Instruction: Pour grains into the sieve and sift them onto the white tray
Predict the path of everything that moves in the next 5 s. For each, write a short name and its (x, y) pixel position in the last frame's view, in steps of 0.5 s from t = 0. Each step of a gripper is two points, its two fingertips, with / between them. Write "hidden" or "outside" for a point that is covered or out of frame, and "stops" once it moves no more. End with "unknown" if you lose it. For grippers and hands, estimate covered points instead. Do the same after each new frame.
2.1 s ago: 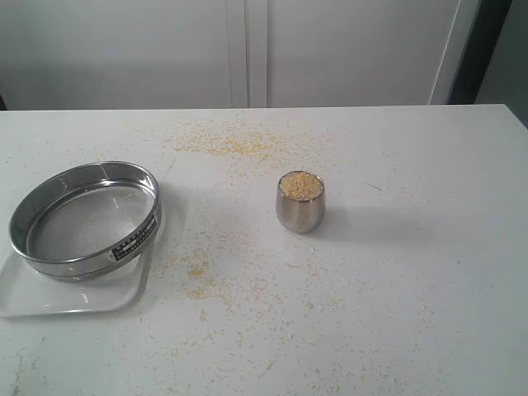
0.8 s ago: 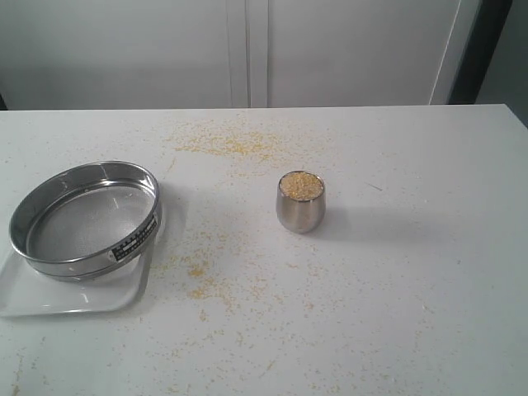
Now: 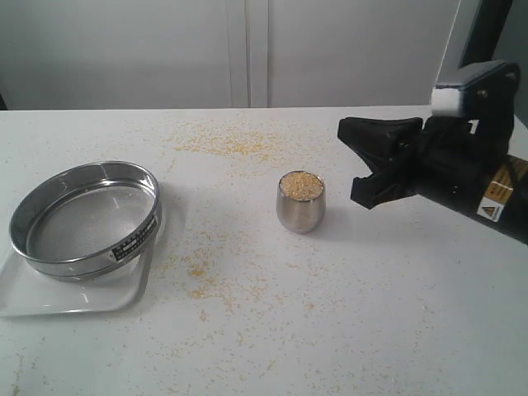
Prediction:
small steel cup: (300, 202) (300, 202) (300, 202) (300, 202) (301, 202) (301, 200) (303, 198) (304, 190) (285, 172) (257, 154) (190, 151)
yellow and white grains: (300, 189) (300, 189) (300, 189) (300, 189) (301, 189) (302, 187) (304, 185) (304, 176) (285, 159) (256, 141) (188, 138)
robot's right gripper: (339, 127)/(340, 127) (295, 167)/(345, 138) (287, 179)/(335, 150) (271, 195)/(316, 163) (273, 206)/(317, 175) (272, 209)/(315, 180) (277, 204)/(310, 182) (274, 204)/(306, 182) (265, 186)/(296, 159) (222, 174)/(255, 143) (156, 178)/(193, 144)

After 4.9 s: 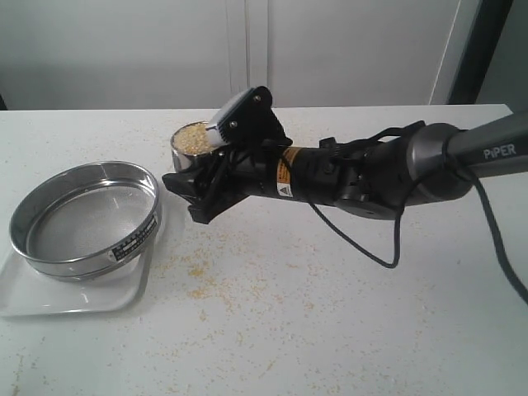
small steel cup: (198, 154) (157, 138) (122, 131) (103, 146) (104, 162) (106, 159) (110, 158) (114, 158) (116, 162) stops
yellow and white grains: (196, 142) (154, 123) (117, 116) (97, 132) hidden hidden hidden (87, 238) stops
robot's right gripper: (167, 180)/(202, 146) (127, 162)/(167, 127) (89, 153)/(132, 118) (80, 167)/(120, 131) (86, 181)/(114, 136) (99, 182)/(119, 134) (109, 178)/(123, 127) (115, 180)/(126, 129) (117, 185)/(123, 133) (124, 186)/(126, 134) (126, 188)/(125, 136)

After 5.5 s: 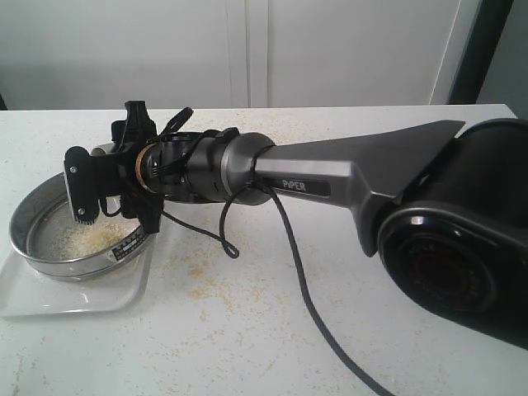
small steel cup: (116, 167) (112, 163) (112, 162) (116, 161) (114, 162) (118, 159) (115, 155) (113, 147) (111, 143) stops
robot's right gripper: (125, 191)/(119, 140) (125, 185)/(116, 133) (124, 182)/(111, 131) (131, 180)/(117, 129) (130, 180)/(112, 131) (135, 175)/(117, 126) (129, 173)/(107, 123) (130, 164)/(102, 117) (129, 157)/(96, 111) (130, 154)/(93, 112) (133, 151)/(89, 115)

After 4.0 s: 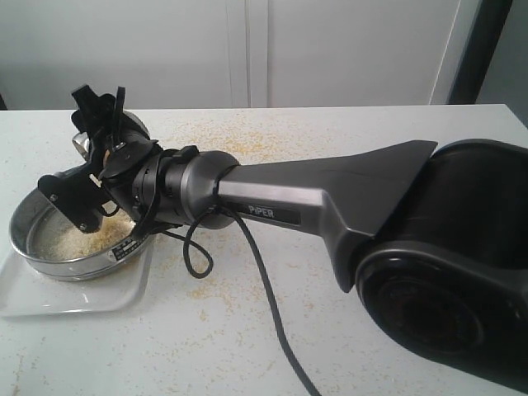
small steel cup: (111, 143) (111, 142) (111, 141) (109, 139) (106, 136) (111, 139) (102, 130) (93, 120) (188, 151) (261, 158) (302, 169)
robot's right gripper: (128, 156)/(96, 111) (130, 154)/(92, 112) (133, 150)/(89, 115) (131, 148)/(80, 121) (128, 142)/(77, 114) (136, 145)/(88, 113) (98, 126)/(88, 65) (85, 165)/(99, 91) (157, 190)/(168, 103) (231, 207)/(247, 135) (262, 190)/(296, 153)

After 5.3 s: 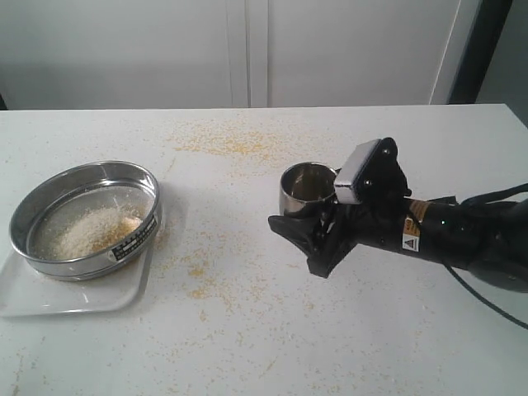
small steel cup: (308, 198) (286, 231) (278, 242) (274, 244) (272, 246) stops
robot's right gripper: (269, 221)/(299, 183) (250, 262)/(275, 222) (249, 262)/(272, 222) (245, 266)/(268, 228) (245, 267)/(269, 229) (241, 268)/(264, 228) (236, 242)/(260, 200) (240, 173)/(243, 168) (298, 131)/(298, 131) (483, 136)/(483, 136) (511, 227)/(511, 227)

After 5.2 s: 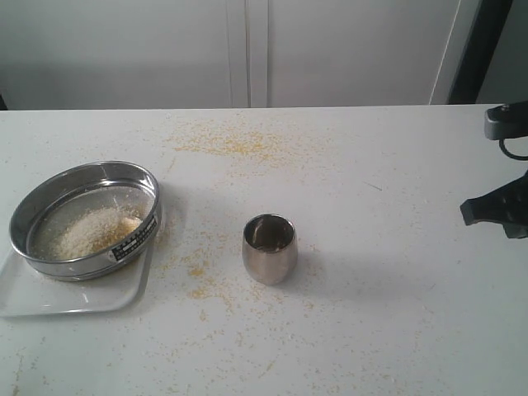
robot's left gripper: outside outside outside outside outside outside/(2, 182) outside/(31, 197) (7, 205)/(41, 209) (12, 209)/(47, 211) (17, 218)/(47, 219) (31, 219)/(39, 219)

